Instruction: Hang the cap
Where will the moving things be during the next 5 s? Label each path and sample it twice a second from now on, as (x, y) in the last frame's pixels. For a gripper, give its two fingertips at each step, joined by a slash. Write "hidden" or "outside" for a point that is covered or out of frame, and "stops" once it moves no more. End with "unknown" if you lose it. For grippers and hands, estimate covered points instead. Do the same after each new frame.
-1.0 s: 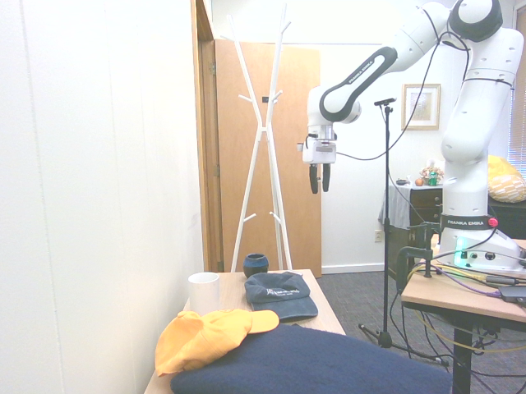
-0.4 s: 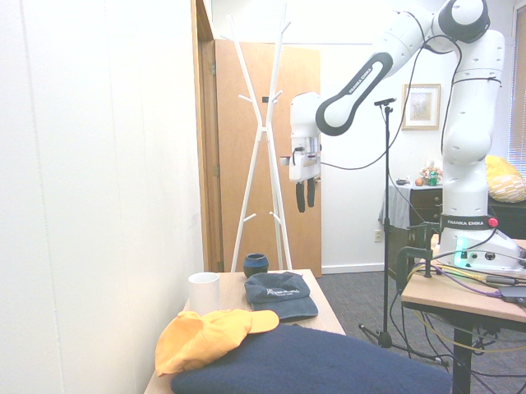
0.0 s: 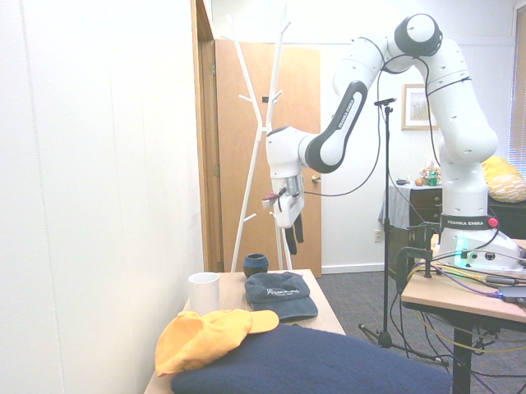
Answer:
dark blue baseball cap: (280, 296) (280, 296) (281, 296) (281, 296) (281, 296) (280, 295) (276, 290) (267, 265) (266, 218) (272, 163) (279, 107)
robot gripper: (293, 254)/(301, 242) (290, 277)/(297, 263) (294, 290)/(301, 275) (302, 291)/(307, 277) (300, 293)/(304, 284) (298, 292)/(301, 287) (290, 279)/(293, 276) (276, 240)/(279, 237) (273, 194)/(276, 192) (279, 141)/(281, 140) (284, 88)/(287, 88)

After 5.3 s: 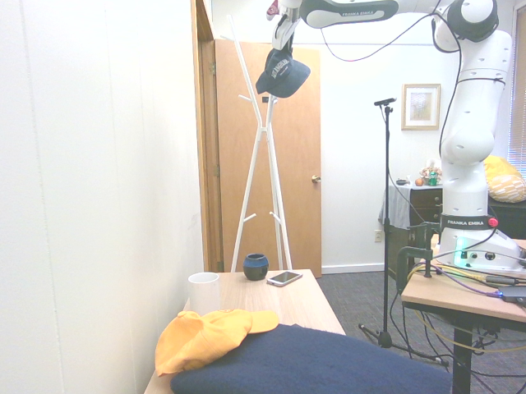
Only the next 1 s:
dark blue baseball cap: (283, 74) (282, 96) (284, 112)
robot gripper: (288, 57)/(290, 57) (288, 80)/(291, 79) (294, 97)/(296, 95)

